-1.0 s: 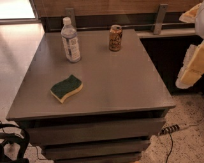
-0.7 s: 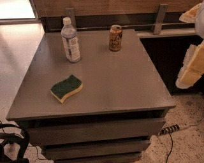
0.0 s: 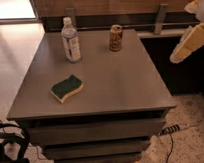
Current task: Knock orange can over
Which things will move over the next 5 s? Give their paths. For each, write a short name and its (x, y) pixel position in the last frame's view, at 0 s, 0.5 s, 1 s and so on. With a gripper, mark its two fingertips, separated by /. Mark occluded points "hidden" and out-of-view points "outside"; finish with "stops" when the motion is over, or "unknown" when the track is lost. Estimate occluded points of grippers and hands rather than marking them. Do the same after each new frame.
robot gripper: (173, 60)/(186, 8) (154, 53)/(171, 10) (135, 46)/(156, 12) (134, 45)/(154, 13) (128, 43)/(148, 16) (121, 43)/(142, 19) (116, 44)/(135, 22) (111, 44)/(130, 25) (107, 45)/(125, 27) (106, 44)/(119, 31) (108, 42)/(112, 35)

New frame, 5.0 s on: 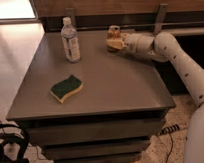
orange soda can: (114, 39) (114, 38) (115, 37) (118, 36) (120, 36) (121, 37) (120, 41) (118, 46) (116, 51) stops
robot gripper: (108, 42)/(112, 35) (109, 42)/(113, 35) (110, 41)/(114, 33) (113, 42)/(116, 32) (115, 42)/(117, 33) (117, 44)/(118, 35) (117, 48)/(118, 39) (115, 53)/(117, 44) (114, 58)/(116, 49) stops

